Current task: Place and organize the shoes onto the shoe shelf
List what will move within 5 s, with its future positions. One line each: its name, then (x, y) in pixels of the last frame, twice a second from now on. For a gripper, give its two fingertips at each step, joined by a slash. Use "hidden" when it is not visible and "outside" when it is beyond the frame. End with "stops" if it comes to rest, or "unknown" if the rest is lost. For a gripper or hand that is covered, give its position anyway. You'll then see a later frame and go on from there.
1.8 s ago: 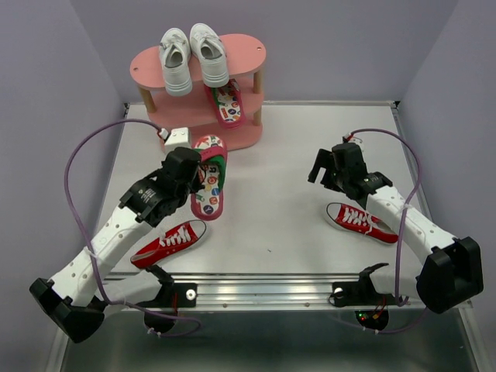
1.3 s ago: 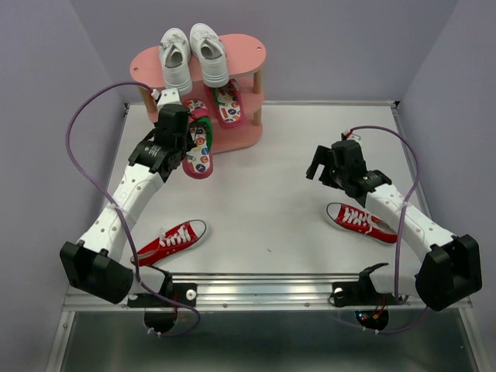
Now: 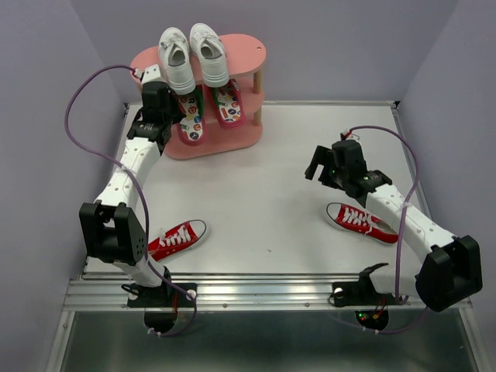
robot's left gripper: (176, 109)/(176, 109) (175, 108)/(178, 106) (172, 106)/(184, 101) (170, 113)/(183, 108) (192, 148)/(199, 147) (201, 156)/(206, 155) (193, 145)/(198, 143) (192, 141)/(197, 140) (179, 166)/(194, 163) (169, 218)/(184, 205) (163, 233)/(180, 211)
robot's right gripper: (307, 171)/(330, 179) (307, 172)/(331, 180) (308, 172)/(332, 180) (300, 170)/(323, 176) (247, 154)/(266, 154) (233, 139)/(252, 139) (231, 137)/(250, 138) (230, 138)/(250, 138) (248, 149)/(272, 150) (264, 167)/(289, 169) (266, 171)/(290, 172)

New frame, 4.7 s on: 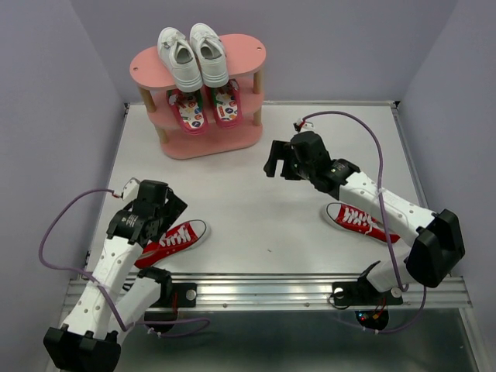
red canvas sneaker: (171, 243) (171, 243) (171, 243) (171, 243) (177, 234) (204, 191) (208, 186) (207, 186) (206, 189) stops
robot's left gripper: (164, 228)/(182, 208) (165, 228)/(182, 211) (147, 192)/(170, 180) (144, 185)/(168, 173) (145, 185)/(170, 173) (155, 189)/(179, 181) (168, 193)/(193, 189) (174, 190)/(198, 186) (208, 207)/(230, 205) (190, 195)/(215, 196) (204, 203)/(204, 203)
robot's right gripper: (265, 167)/(289, 169) (266, 172)/(290, 173) (225, 211)/(247, 208) (196, 228)/(214, 226) (199, 227)/(205, 227) (228, 173)/(238, 175) (241, 187)/(261, 188) (266, 190)/(288, 192) (270, 186)/(292, 189) stops

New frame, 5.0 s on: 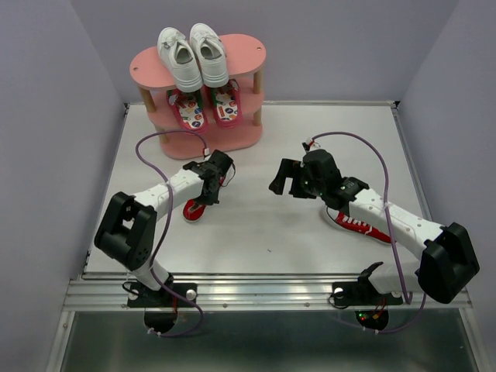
red canvas sneaker: (208, 191) (216, 193) (217, 194) (215, 193) (199, 181) (196, 170) (197, 157) (200, 146) (202, 136) stops
robot's left gripper: (204, 203)/(204, 203) (209, 200)/(227, 198) (207, 206)/(229, 204) (215, 209)/(215, 209) (202, 196)/(202, 196) (199, 183)/(199, 183) (202, 167)/(202, 167) (207, 157)/(207, 157) (208, 147)/(208, 147) stops

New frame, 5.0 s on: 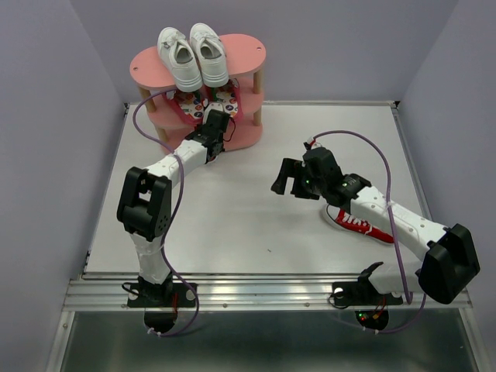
robot's left gripper: (209, 146)/(209, 146) (208, 149)/(208, 149) (206, 149)/(206, 149) (202, 148)/(202, 148) (195, 147)/(206, 147) (191, 157)/(205, 156) (192, 170)/(209, 170) (192, 168)/(215, 168) stops
robot's right gripper: (272, 187)/(295, 191) (272, 187)/(295, 191) (272, 187)/(295, 190) (272, 186)/(295, 190) (273, 185)/(296, 189) (291, 184)/(317, 188) (335, 190)/(361, 203) (367, 198)/(389, 218) (347, 203)/(370, 219) (335, 202)/(357, 218) (362, 197)/(382, 217)

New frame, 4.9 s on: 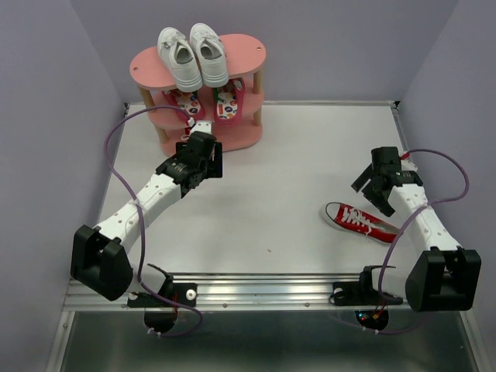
red canvas sneaker: (361, 222) (360, 223) (355, 220) (315, 212) (281, 211) (267, 212) (267, 212) (268, 211) (259, 197) (243, 176) (235, 157)
robot's left gripper: (191, 167)/(215, 168) (192, 165)/(216, 166) (193, 165)/(216, 166) (192, 163)/(216, 164) (192, 163)/(215, 164) (188, 162)/(212, 163) (186, 152)/(211, 152) (181, 142)/(207, 142) (171, 128)/(200, 127) (159, 126)/(189, 123) (152, 127)/(182, 124)
robot's right gripper: (360, 192)/(381, 210) (346, 210)/(363, 231) (326, 211)/(348, 225) (309, 205)/(330, 222) (253, 171)/(263, 189) (251, 188)/(275, 192) (256, 232)/(281, 228) (272, 229)/(274, 229) (269, 214)/(269, 214) (247, 187)/(247, 187) (242, 170)/(242, 170)

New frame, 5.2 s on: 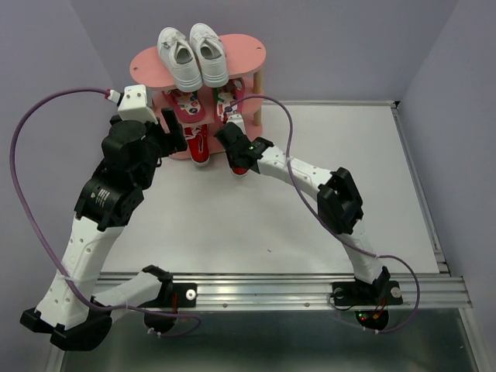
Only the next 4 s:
red canvas sneaker: (234, 146) (231, 143) hidden hidden hidden hidden (223, 134) stops
robot's left gripper: (150, 129)/(180, 125) (143, 134)/(173, 130) (142, 136)/(172, 132) (142, 136)/(172, 133) (140, 136)/(170, 132) (140, 136)/(170, 133) (139, 138)/(170, 134) (145, 136)/(175, 132) (153, 131)/(182, 127)
robot's right gripper: (238, 157)/(238, 157) (234, 150)/(234, 150) (229, 144)/(229, 144) (228, 143)/(228, 143) (226, 140)/(227, 140) (220, 140)/(235, 137) (221, 143)/(241, 140) (265, 162)/(293, 162) (308, 200)/(336, 206)

